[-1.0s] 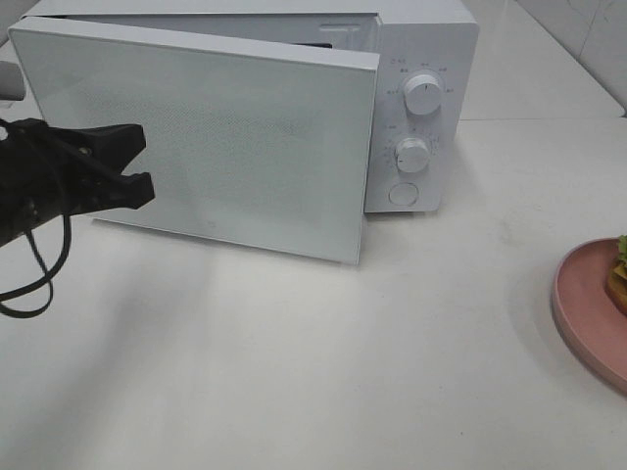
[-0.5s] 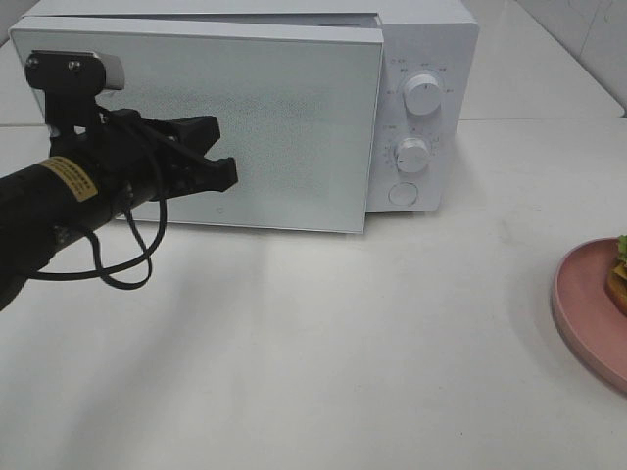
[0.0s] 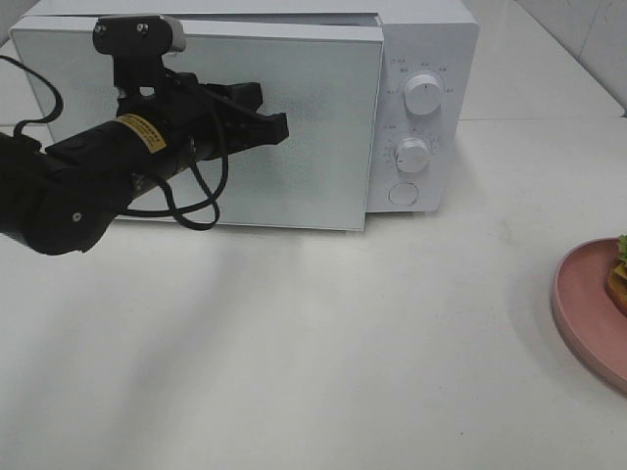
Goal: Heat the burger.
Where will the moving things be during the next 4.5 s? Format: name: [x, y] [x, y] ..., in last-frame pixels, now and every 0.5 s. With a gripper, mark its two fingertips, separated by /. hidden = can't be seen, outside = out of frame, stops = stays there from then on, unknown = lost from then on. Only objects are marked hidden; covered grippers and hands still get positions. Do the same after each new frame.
black robot gripper: [260, 95]/[286, 126] [307, 86]/[333, 118] [265, 143]/[282, 178] [223, 200]/[232, 238] outside outside outside outside outside outside

